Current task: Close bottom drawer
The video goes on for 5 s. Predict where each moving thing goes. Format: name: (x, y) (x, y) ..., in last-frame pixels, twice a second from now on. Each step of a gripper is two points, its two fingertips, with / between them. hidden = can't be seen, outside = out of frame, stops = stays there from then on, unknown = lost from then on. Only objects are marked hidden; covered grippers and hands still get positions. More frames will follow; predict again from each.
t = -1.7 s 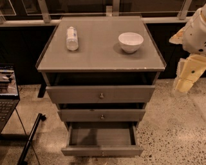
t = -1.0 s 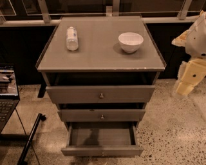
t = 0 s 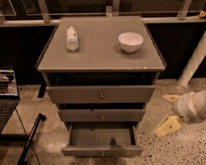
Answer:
robot gripper with yellow fingers: (163, 97)/(155, 135) (159, 105)/(146, 134) (153, 110)/(144, 130) (148, 116)/(144, 123) (145, 121)/(145, 124) (142, 128)/(142, 131) (135, 137)/(135, 140) (130, 146)/(129, 148) (129, 148)/(128, 150) (131, 153)/(130, 155) (130, 157)/(129, 159)

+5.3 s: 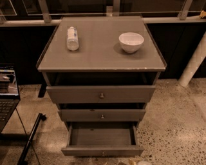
grey wooden drawer with knob: (102, 140) (102, 139) (102, 137) (102, 136) (102, 133) (103, 131) (102, 129) (103, 127) stops
robot gripper with yellow fingers: (130, 159)/(129, 161) (127, 155)/(126, 157) (126, 153)/(125, 155) (125, 150)/(124, 152) (124, 145)/(123, 147) (123, 140)/(122, 142) (122, 138)/(121, 139) (121, 132)/(120, 134) (120, 130)/(119, 131) stops

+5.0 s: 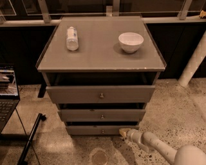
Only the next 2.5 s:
robot gripper with yellow fingers: (120, 129)/(119, 131) (126, 143)/(125, 145) (127, 150)/(126, 152) (127, 149)/(125, 153) (127, 149)/(123, 154) (127, 149)/(122, 155)

